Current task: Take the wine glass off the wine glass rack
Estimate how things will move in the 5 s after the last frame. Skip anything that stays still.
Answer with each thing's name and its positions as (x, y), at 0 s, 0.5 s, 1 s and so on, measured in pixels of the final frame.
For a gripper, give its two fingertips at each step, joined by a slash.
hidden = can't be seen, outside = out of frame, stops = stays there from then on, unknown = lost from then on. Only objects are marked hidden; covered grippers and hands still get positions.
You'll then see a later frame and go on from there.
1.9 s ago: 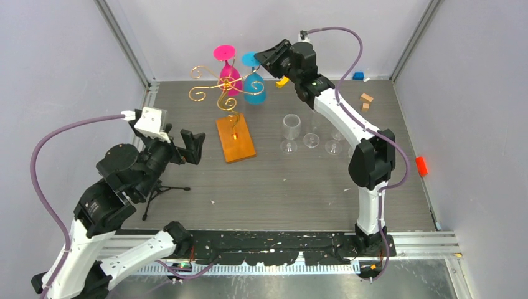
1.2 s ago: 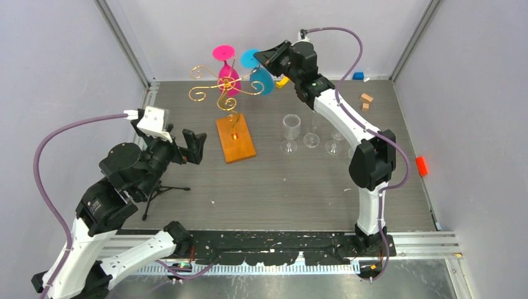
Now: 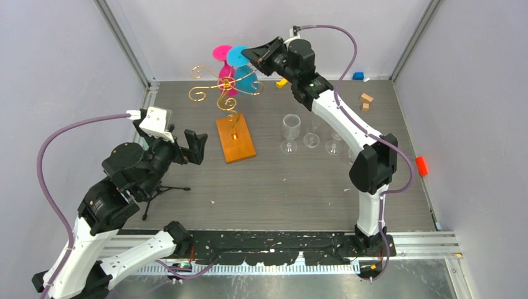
blue wine glass: (243, 71) (247, 63) (267, 59) (306, 76) (322, 107) (321, 125) (318, 123) (313, 122) (309, 143) (291, 157) (286, 160)
robot's left gripper: (176, 125)/(208, 133) (176, 125)/(208, 133) (186, 125)/(216, 135) (233, 127)/(257, 139) (279, 129)/(294, 130) (300, 122)/(306, 115) (298, 109)/(298, 108) (295, 112)/(295, 112) (298, 135)/(299, 135) (297, 155)/(297, 155) (298, 160)/(298, 160)
robot's right gripper: (244, 52)/(244, 53) (242, 45)/(242, 45) (260, 41)/(261, 41) (316, 48)/(316, 49) (337, 98)/(337, 99) (352, 111)/(351, 111) (359, 108)/(358, 108) (360, 111)/(348, 121) (378, 128)/(377, 141) (379, 141)/(385, 153) (379, 146)/(386, 158)

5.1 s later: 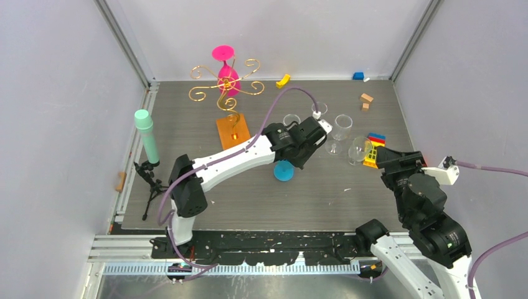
robot's left gripper: (298, 160)/(299, 160) (294, 150)/(305, 160) (271, 85)/(298, 99) (217, 54)/(237, 46) (208, 55)/(226, 44) (210, 54)/(221, 46) (216, 49)/(219, 46) (220, 50)/(222, 46) (211, 50)/(216, 43) (212, 56)/(218, 48) (218, 54)/(220, 50)
robot's right gripper: (379, 146)/(386, 158) (379, 147)/(386, 160) (374, 149)/(381, 160) (369, 147)/(376, 159) stops

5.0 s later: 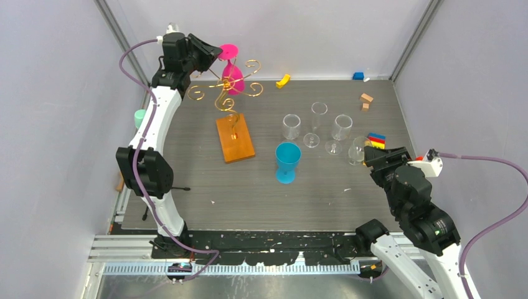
pink wine glass: (232, 72) (227, 68) (229, 66) (229, 66) (227, 67) (217, 69) (209, 54) (222, 39) (248, 44) (287, 78) (307, 95)
robot's left gripper: (218, 54)/(220, 49) (219, 49)/(219, 48) (222, 49)/(223, 49) (218, 48)/(219, 47) (217, 49)/(217, 49) (206, 50)/(206, 50) (197, 37)/(197, 37) (202, 20)/(202, 19) (223, 30)/(223, 29) (265, 70)/(265, 69) (267, 71)/(266, 70)
robot's right gripper: (366, 147)/(373, 158) (367, 147)/(374, 158) (367, 147)/(374, 158) (367, 147)/(374, 158) (367, 147)/(373, 158) (366, 147)/(373, 158) (366, 146)/(374, 158) (354, 142)/(364, 156) (325, 119)/(332, 129) (315, 105)/(314, 109) (322, 109)/(321, 108)

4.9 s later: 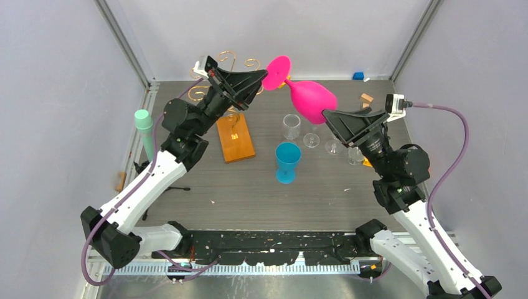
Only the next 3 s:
pink wine glass: (304, 93) (314, 98) (339, 128) (345, 158) (333, 168) (326, 171) (325, 172)
robot's left gripper: (267, 71)/(266, 71) (274, 81)/(263, 69) (259, 112)/(266, 116) (245, 142)/(263, 150) (238, 146)/(258, 154) (232, 147)/(255, 154) (226, 147)/(250, 152)
robot's right gripper: (323, 109)/(319, 108) (326, 108)/(326, 108) (342, 126)/(342, 126) (340, 158)/(340, 158) (326, 168)/(327, 168) (314, 170)/(318, 170) (310, 163)/(320, 162)

